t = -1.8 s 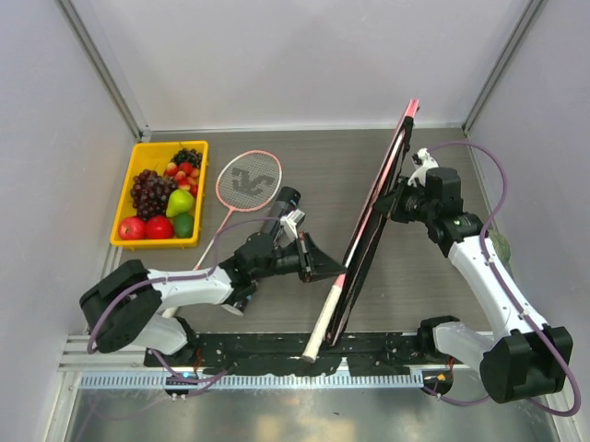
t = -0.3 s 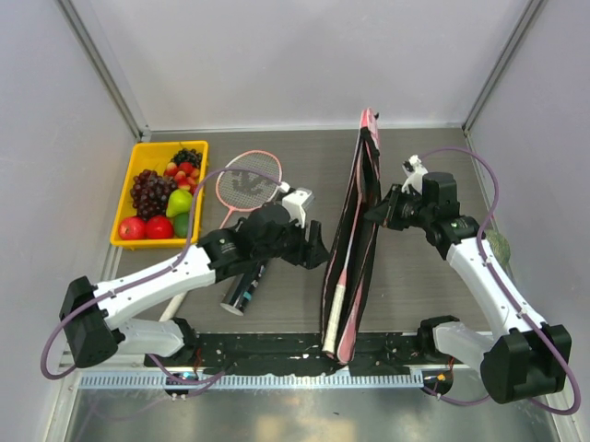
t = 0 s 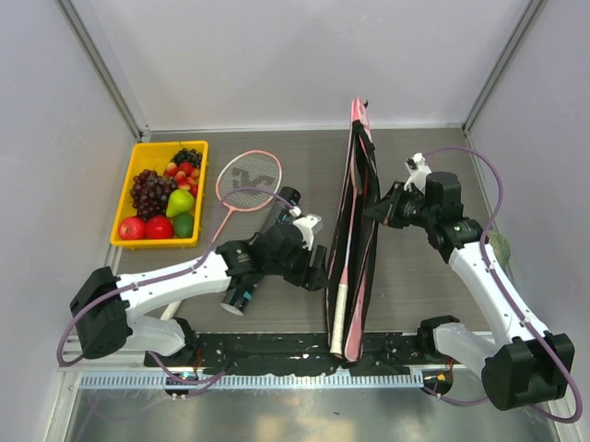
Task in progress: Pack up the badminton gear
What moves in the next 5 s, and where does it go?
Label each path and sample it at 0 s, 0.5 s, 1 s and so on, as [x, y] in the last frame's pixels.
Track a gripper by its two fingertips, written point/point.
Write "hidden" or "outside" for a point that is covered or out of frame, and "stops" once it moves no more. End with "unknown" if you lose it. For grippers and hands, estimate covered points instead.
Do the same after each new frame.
robot's left gripper: [311, 274]/[328, 282] [325, 277]/[326, 277] [324, 271]/[324, 271] [325, 273]/[325, 273] [320, 261]/[332, 269] [251, 211]/[266, 218] [207, 250]/[220, 258] [190, 265]/[202, 275] [188, 270]/[201, 279] [187, 272]/[199, 280] [193, 276]/[195, 276]
robot's right gripper: [366, 212]/[367, 212] [367, 220]/[367, 220] [372, 214]/[372, 214] [370, 223]/[371, 224] stops

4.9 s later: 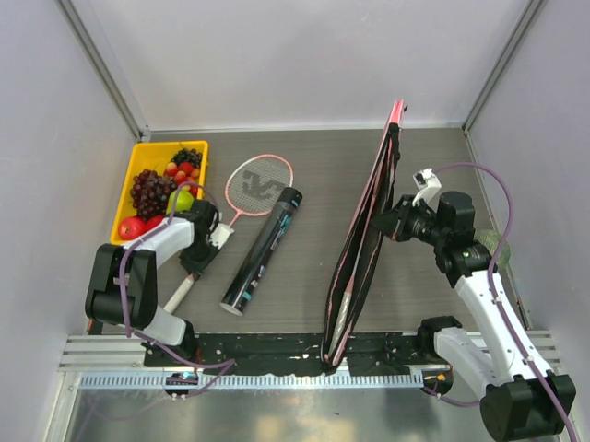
pink badminton racket: [358, 249] [358, 249] [359, 249] [360, 249] [360, 249] [367, 245] [379, 239] [393, 237] [398, 235] stops
pink badminton racket: [226, 233] [221, 229] [220, 225] [244, 218] [273, 212] [305, 228] [325, 249] stops
pink and black racket bag: [364, 235] [365, 235] [365, 236] [366, 236] [366, 236] [372, 232] [382, 226] [397, 226] [400, 223] stops
robot's left gripper: [193, 276]/[196, 278] [190, 263]/[191, 264] [200, 250]/[201, 250] [223, 241]/[225, 241] [251, 228]/[252, 228] [263, 212]/[263, 212] [259, 233]/[273, 237] [285, 243]/[304, 253] [315, 239]/[328, 249] [312, 254]/[323, 262] [318, 259]/[319, 260]
robot's right gripper: [372, 220]/[373, 220] [373, 219]/[373, 219] [374, 221]/[375, 221] [375, 221]/[376, 221] [376, 221]/[377, 221] [378, 219]/[378, 219] [393, 214]/[395, 214] [408, 221]/[409, 221] [412, 218]/[413, 218] stops

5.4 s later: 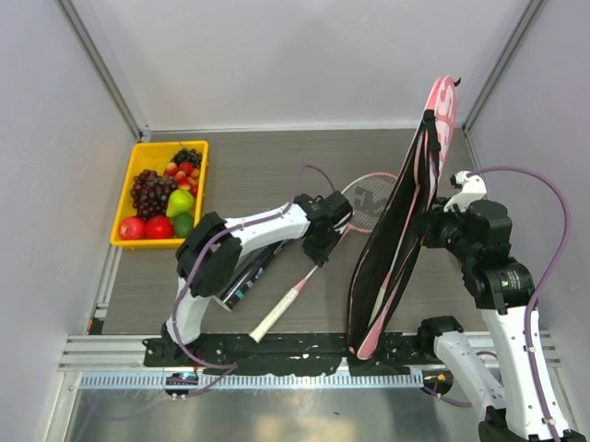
pink badminton racket: [398, 234] [395, 234] [391, 235] [388, 236] [384, 238] hidden hidden [378, 236] hidden hidden [359, 243]
pink badminton racket: [326, 256] [329, 237] [331, 219] [337, 241] [342, 263] [350, 275] [356, 282] [359, 277] [366, 254] [361, 250] [355, 245]
pink and black racket bag: [402, 220] [396, 223] [391, 226] [388, 225] [384, 224] [383, 221] [381, 219] [379, 219] [374, 220] [369, 225] [364, 229]
robot's left gripper: [320, 263]/[320, 263] [324, 238]/[324, 238] [326, 233]/[326, 233] [329, 243]/[330, 243] [336, 290]/[336, 290] [345, 292]/[345, 292] [357, 295]/[357, 294] [361, 288]/[361, 287] [371, 254]/[371, 254] [367, 240]/[369, 240] [340, 234]/[357, 240]
robot's right gripper: [414, 219]/[415, 219] [412, 222]/[413, 222] [406, 220]/[407, 220] [399, 216]/[400, 216] [397, 212]/[398, 213] [397, 210]/[398, 210] [394, 211]/[395, 211] [388, 213]/[389, 213] [382, 215]/[382, 215] [378, 217]/[379, 217] [376, 216]/[377, 216]

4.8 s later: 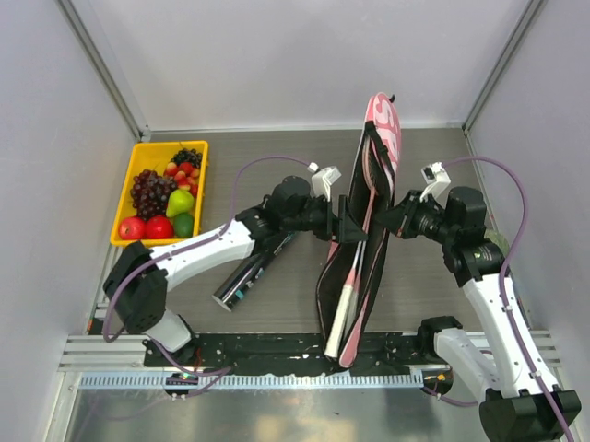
pink and black racket bag: [365, 229] [362, 228] [360, 228] [361, 229] [366, 234] [365, 233] [367, 236] [368, 229] [369, 222] [370, 214] [348, 158]
robot's left gripper: [351, 232]/[367, 236] [297, 255]/[317, 265] [299, 285]/[318, 294] [325, 278]/[325, 279] [324, 283]/[325, 284] [326, 274]/[326, 274] [330, 287]/[330, 287] [332, 289]/[332, 289] [334, 288]/[341, 294] [295, 220]/[309, 231] [241, 159]/[262, 180]
robot's right gripper: [377, 216]/[378, 216] [375, 212]/[376, 212] [375, 211]/[376, 211] [377, 213]/[378, 213] [377, 216]/[377, 217] [376, 216]/[376, 216] [368, 219]/[381, 224] [370, 212]/[386, 219] [381, 225]/[382, 226] [370, 210]/[371, 210] [366, 167]/[367, 166]

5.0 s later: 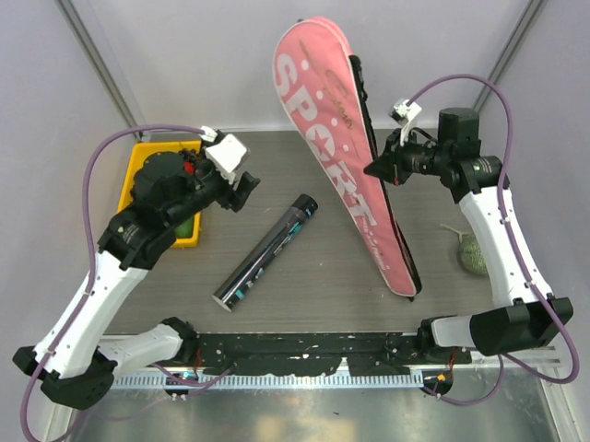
pink and black racket bag: [346, 152] [327, 200] [328, 211] [329, 222] [329, 233] [323, 243] [325, 240] [336, 244] [347, 248] [356, 249] [360, 244]
robot's left gripper: [237, 157]/[258, 178] [218, 150]/[240, 191] [208, 160]/[227, 205] [240, 226]/[248, 267] [218, 192]/[237, 235] [238, 216]/[248, 256] [248, 239]/[256, 269] [258, 253]/[259, 257] [275, 261]/[278, 266] [292, 264]/[295, 269] [293, 262]/[296, 267]
robot's right gripper: [366, 170]/[366, 169] [352, 208]/[353, 207] [347, 218]/[347, 216] [353, 224]/[353, 222] [354, 226]/[354, 224] [350, 222]/[350, 221] [350, 218]/[350, 217] [351, 223]/[352, 212] [348, 235]/[354, 207] [329, 244]/[334, 236] [316, 253]/[323, 247]

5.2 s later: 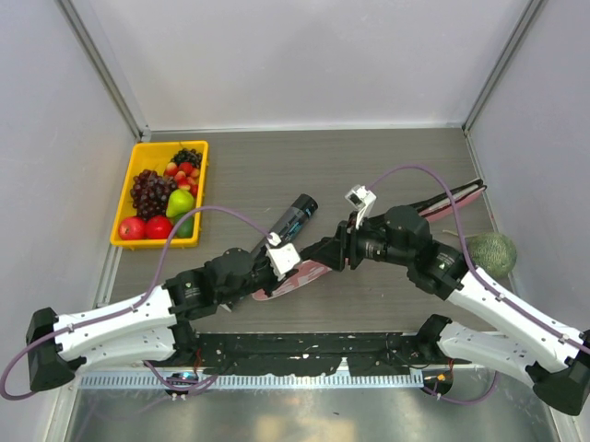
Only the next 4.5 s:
robot's right gripper: [312, 256]/[319, 249] [304, 259]/[313, 249] [298, 256]/[307, 245] [306, 253]/[314, 245] [319, 246]/[320, 246] [319, 253]/[327, 245] [313, 252]/[321, 240] [299, 253]/[307, 242] stops

